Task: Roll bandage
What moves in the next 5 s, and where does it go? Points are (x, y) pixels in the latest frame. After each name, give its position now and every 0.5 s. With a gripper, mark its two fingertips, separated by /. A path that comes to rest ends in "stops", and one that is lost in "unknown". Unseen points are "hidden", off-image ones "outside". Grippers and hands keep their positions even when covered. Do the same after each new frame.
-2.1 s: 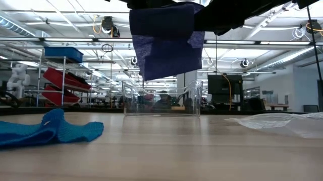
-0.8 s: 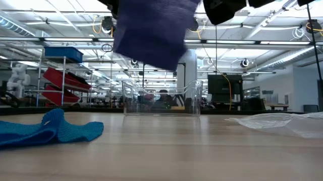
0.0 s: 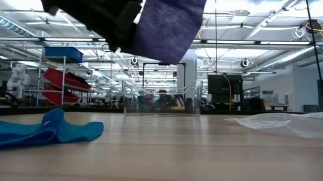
purple bandage: (171, 23) (169, 30) (157, 32) (169, 28) (197, 45) (209, 49) (200, 58) (182, 62) (170, 60) (156, 46) (167, 28)
robot's left gripper: (155, 55)/(155, 55) (154, 60)/(154, 60) (135, 74)/(134, 74) (150, 59)/(146, 50) (152, 67)/(145, 48) (152, 22)/(147, 29) outside/(144, 12) (157, 12)/(156, 13) (162, 12)/(158, 5) (160, 2)/outside outside

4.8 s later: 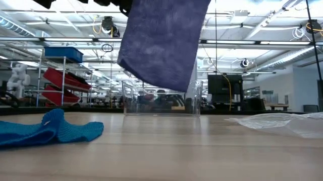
purple bandage: (164, 38) (171, 12) (180, 5) (188, 4) hidden (179, 2) (182, 1) (187, 8) (194, 2) (185, 9) (175, 13)
robot's left gripper: outside outside outside outside outside (165, 5)/outside (165, 4)/outside (164, 25)/outside (145, 49)/(136, 27) outside outside
robot's right gripper: outside outside (205, 9)/(205, 9) (214, 3)/(214, 3) outside outside outside outside outside outside outside

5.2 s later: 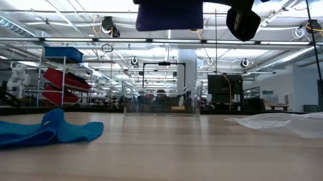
purple bandage: (170, 13) (170, 10) (170, 11) (172, 10) (175, 10) (181, 14) (190, 19) hidden hidden hidden hidden
robot's left gripper: outside outside outside outside outside (158, 24)/(158, 24) (166, 30)/(166, 30) (164, 27)/(164, 27) (163, 6)/(163, 6) outside (163, 10)/(155, 15)

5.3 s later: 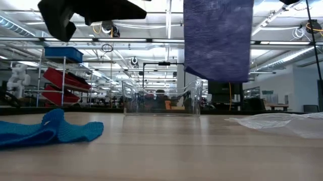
purple bandage: (218, 34) (217, 35) (217, 36) (212, 29) (208, 18) (213, 8) (210, 8) (210, 10) (212, 12) (211, 12) (209, 14)
robot's left gripper: outside/(145, 13) (177, 4)/(170, 26) (183, 14)/(175, 34) (171, 40)/(166, 56) (170, 40)/(164, 57) outside/(177, 15) outside/(178, 6) outside outside outside outside

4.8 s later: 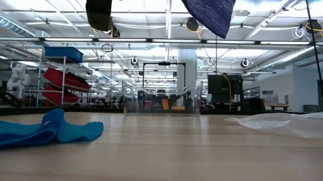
purple bandage: (210, 11) (207, 18) (211, 21) (212, 25) (212, 27) (213, 26) (212, 24) (210, 20) (236, 8) (241, 2) (252, 1)
robot's left gripper: outside outside outside outside outside outside outside/(195, 12) outside outside outside outside

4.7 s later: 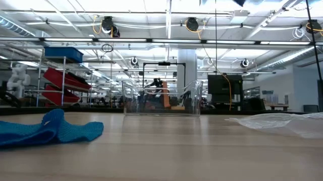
purple bandage: (240, 1) (260, 1) (244, 1) (228, 1) hidden hidden (225, 17) (220, 17) (218, 6) (220, 4) hidden

